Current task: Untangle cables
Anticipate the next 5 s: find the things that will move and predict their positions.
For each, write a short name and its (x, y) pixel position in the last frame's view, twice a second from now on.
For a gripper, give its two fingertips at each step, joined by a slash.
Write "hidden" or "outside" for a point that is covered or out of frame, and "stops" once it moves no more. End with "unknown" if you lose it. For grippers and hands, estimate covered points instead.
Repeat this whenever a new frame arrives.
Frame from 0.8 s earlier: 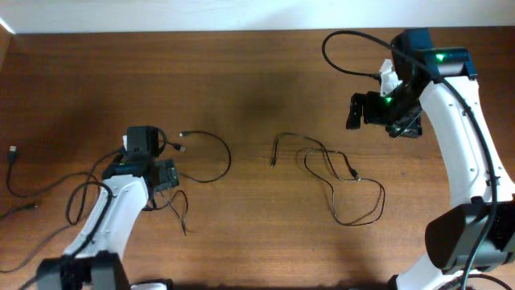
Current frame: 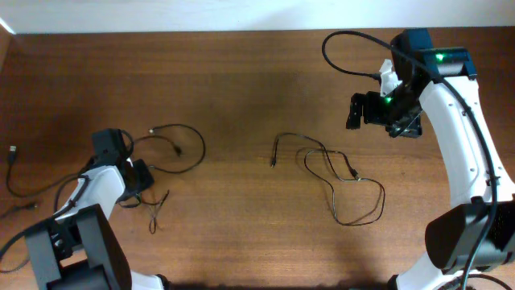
black cable with silver plug: (161, 168) (112, 147) (62, 127) (34, 137) (24, 143) stops
thin black cable: (332, 176) (332, 176) (332, 176) (332, 176) (332, 176) (332, 176) (324, 164) (310, 151) (301, 151) stops
robot's left gripper: (132, 189)/(141, 184) (111, 98)/(111, 98) (13, 72)/(13, 72) (1, 157)/(23, 123) (223, 112)/(261, 108) (313, 130)/(326, 158) (325, 151)/(325, 151) (281, 119)/(281, 119) (253, 141)/(271, 144) (239, 129)/(258, 136) (244, 132)/(266, 138)
robot's right gripper: (349, 126)/(388, 133) (348, 123)/(388, 130) (348, 125)/(388, 132) (348, 123)/(388, 130) (416, 118)/(450, 144) (419, 125)/(454, 149) stops

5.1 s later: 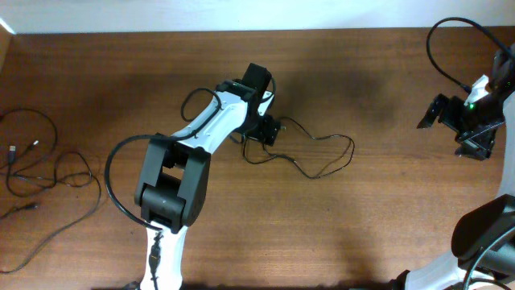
thin black cable: (298, 150) (295, 149) (85, 35) (71, 80) (68, 89) stops
robot's left gripper: (242, 130)/(271, 139) (254, 142)/(254, 142) (47, 23)/(47, 23) outside/(22, 35) (100, 72)/(150, 56) (101, 72)/(150, 57) (101, 72)/(150, 57) (101, 72)/(150, 57) (101, 72)/(150, 57) (101, 72)/(150, 57) (42, 148)/(109, 130)
robot's right gripper: (419, 127)/(454, 151) (419, 127)/(454, 151) (418, 129)/(454, 153) (418, 130)/(454, 154) (422, 145)/(475, 158) (424, 117)/(477, 127) (379, 167)/(420, 166) (373, 174)/(412, 174) stops

